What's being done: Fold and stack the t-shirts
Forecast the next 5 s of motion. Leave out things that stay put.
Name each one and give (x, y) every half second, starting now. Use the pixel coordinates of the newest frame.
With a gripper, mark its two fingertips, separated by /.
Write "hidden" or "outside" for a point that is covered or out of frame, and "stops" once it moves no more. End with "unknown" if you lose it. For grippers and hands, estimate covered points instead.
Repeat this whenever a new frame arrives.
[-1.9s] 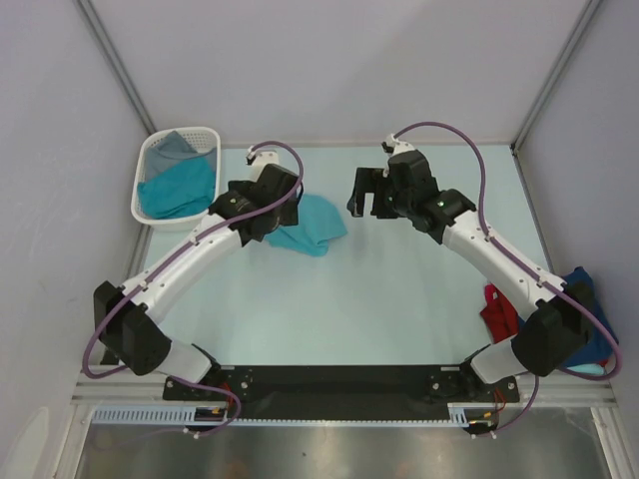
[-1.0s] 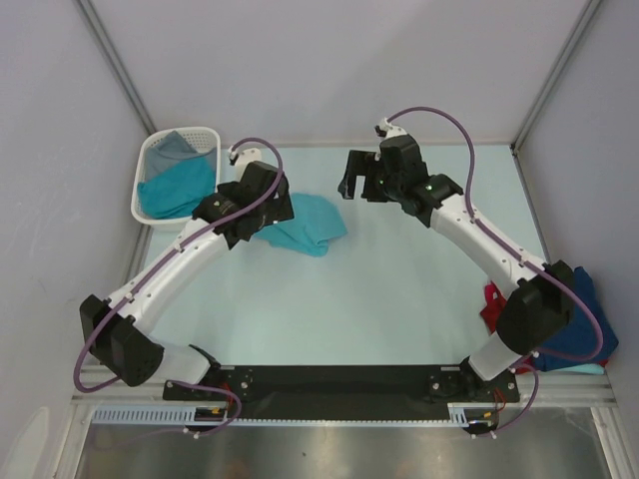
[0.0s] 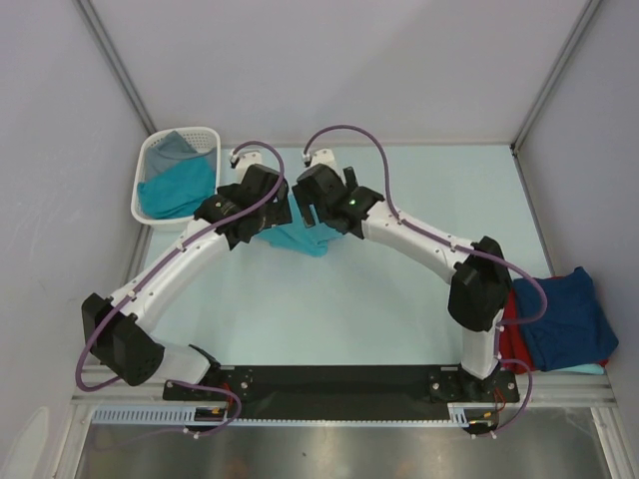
robot's left gripper: (243, 219)/(279, 212) (233, 219)/(270, 210) (227, 226)/(264, 217) (231, 230)/(268, 222) (247, 231)/(284, 228) (251, 233)/(288, 230) (255, 235)/(293, 235) (251, 234)/(288, 234) (230, 220)/(265, 213) (234, 210)/(267, 201) (245, 220)/(277, 212)
robot's right gripper: (314, 212)/(347, 200) (324, 185)/(356, 178) (326, 167)/(363, 167) (336, 182)/(367, 179) (357, 153)/(397, 153) (351, 152)/(384, 147) (362, 55)/(418, 70) (353, 145)/(384, 145) (375, 162)/(413, 164) (377, 182)/(413, 184) (362, 202)/(395, 201)

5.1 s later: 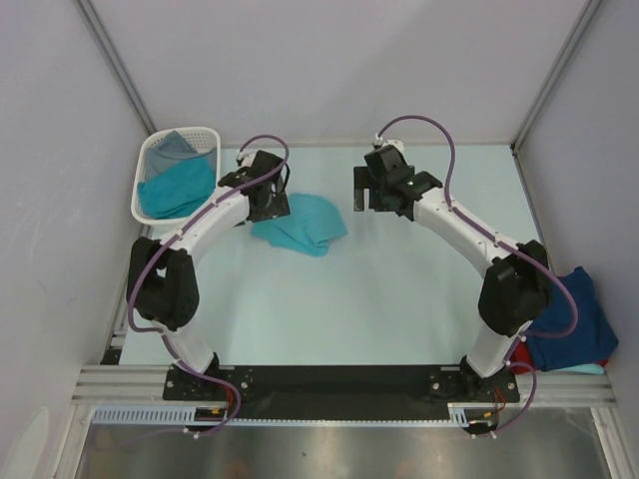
turquoise t-shirt: (302, 224) (302, 224) (302, 224) (302, 224) (302, 224) (302, 224) (303, 221) (333, 191) (330, 196) (338, 165) (378, 182)
robot's left gripper: (245, 221)/(277, 214) (250, 229)/(282, 223) (253, 237)/(285, 232) (247, 240)/(280, 235) (246, 243)/(279, 238) (246, 244)/(278, 239) (246, 244)/(278, 239) (249, 245)/(281, 241) (258, 248)/(290, 245) (267, 242)/(300, 241) (269, 244)/(302, 243)
robot's right gripper: (362, 203)/(395, 202) (349, 222)/(379, 219) (343, 224)/(363, 221) (322, 241)/(344, 236) (312, 247)/(334, 241) (314, 241)/(323, 239) (323, 228)/(323, 228) (339, 122)/(339, 122) (326, 120)/(326, 120) (341, 82)/(341, 82) (400, 49)/(400, 49)

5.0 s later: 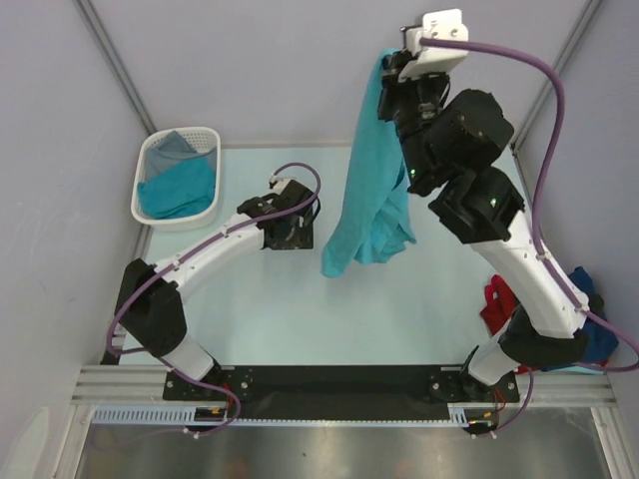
turquoise t-shirt: (377, 183) (388, 173) (398, 163) (404, 159) (403, 167) (402, 174) (388, 184) (372, 194) (357, 204) stops
robot's left gripper: (269, 244)/(302, 243) (275, 245)/(307, 245) (278, 243)/(310, 244) (281, 238)/(313, 239) (291, 219)/(325, 221) (301, 207)/(338, 212) (313, 211)/(351, 219) (305, 214)/(343, 223) (317, 213)/(352, 222) (328, 198)/(361, 204) (328, 201)/(362, 207)
robot's right gripper: (392, 52)/(392, 52) (433, 43)/(433, 43) (437, 55)/(437, 55) (404, 60)/(404, 60) (420, 58)/(420, 58) (419, 60)/(419, 60) (405, 73)/(405, 73) (348, 117)/(378, 113) (371, 119)/(403, 118) (386, 158)/(413, 163) (395, 186)/(410, 190)

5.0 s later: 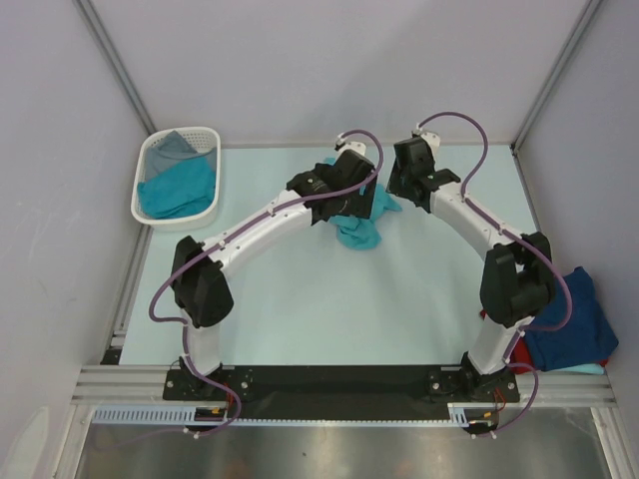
turquoise t-shirt: (357, 204) (357, 204) (357, 204) (357, 204) (357, 204) (357, 204) (357, 204) (357, 203) (378, 197) (408, 217) (438, 235)
robot's left gripper: (328, 201)/(362, 207) (313, 222)/(346, 229) (305, 231)/(339, 238) (302, 234)/(336, 240) (303, 234)/(336, 240) (303, 234)/(336, 241) (304, 237)/(337, 243) (304, 237)/(337, 244) (296, 239)/(330, 244) (266, 235)/(305, 236) (270, 226)/(309, 228)
robot's right gripper: (395, 186)/(410, 190) (392, 209)/(404, 213) (384, 195)/(395, 198) (386, 204)/(396, 207) (381, 197)/(388, 199) (377, 201)/(388, 204) (380, 202)/(383, 203) (387, 191)/(387, 191) (392, 123)/(392, 123) (454, 132)/(454, 132) (477, 131)/(477, 131)

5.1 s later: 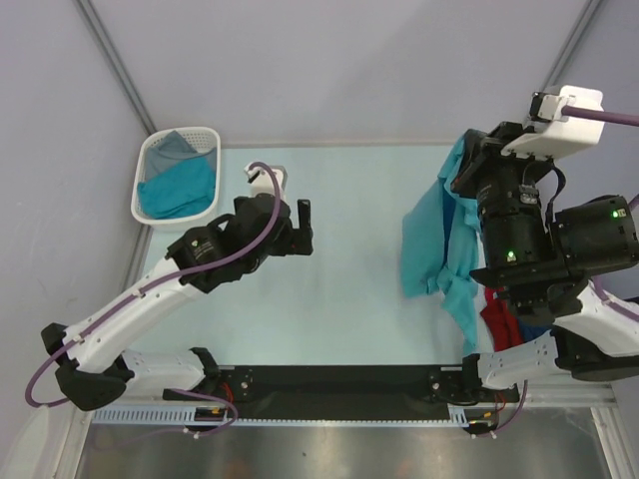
turquoise t-shirt: (445, 239) (367, 214) (335, 200) (400, 203) (479, 203) (313, 213) (330, 210) (356, 224) (382, 220) stops
robot's left gripper: (271, 229)/(310, 232) (269, 246)/(308, 250) (255, 252)/(294, 254) (263, 256)/(302, 260) (253, 263)/(292, 265) (250, 264)/(290, 266) (275, 233)/(316, 238) (283, 219)/(323, 222) (290, 228)/(328, 230) (329, 264)/(365, 280) (337, 295)/(363, 319)
robot's right gripper: (475, 128)/(475, 128) (350, 98)/(350, 98) (348, 95)/(348, 95) (498, 88)/(498, 88) (342, 102)/(342, 102) (351, 109)/(351, 109) (352, 111)/(352, 111) (379, 108)/(379, 108) (418, 98)/(418, 98) (416, 100)/(416, 100) (412, 103)/(412, 103)

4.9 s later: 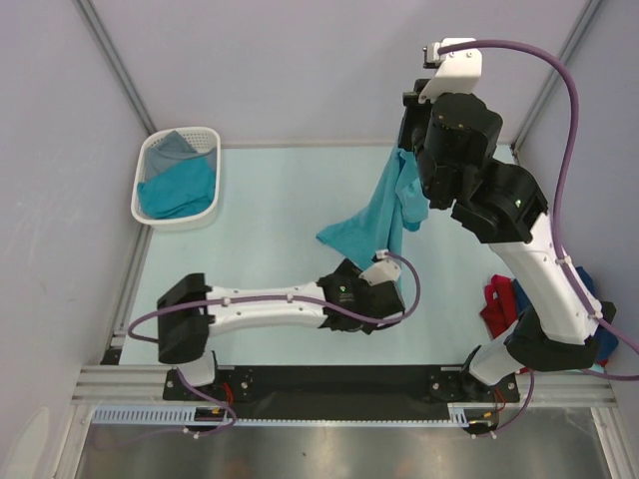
turquoise t-shirt: (383, 222) (382, 222) (380, 222) (384, 222) (384, 222) (384, 222) (384, 222) (384, 223) (383, 224) (381, 225) (355, 234)
robot's left gripper: (335, 289)/(364, 312) (360, 283)/(386, 309) (350, 284)/(375, 309) (352, 270)/(381, 290) (362, 268)/(391, 286) (355, 273)/(381, 287) (356, 284)/(376, 295) (359, 286)/(368, 291) (360, 285)/(360, 285) (346, 283)/(346, 283) (293, 223)/(293, 223)
robot's right gripper: (413, 103)/(413, 103) (408, 106)/(408, 106) (406, 113)/(406, 113) (415, 117)/(415, 117) (413, 119)/(413, 119) (414, 119)/(414, 119) (413, 121)/(413, 121) (412, 121)/(412, 121) (412, 121)/(412, 121) (412, 121)/(412, 121) (408, 128)/(408, 128)

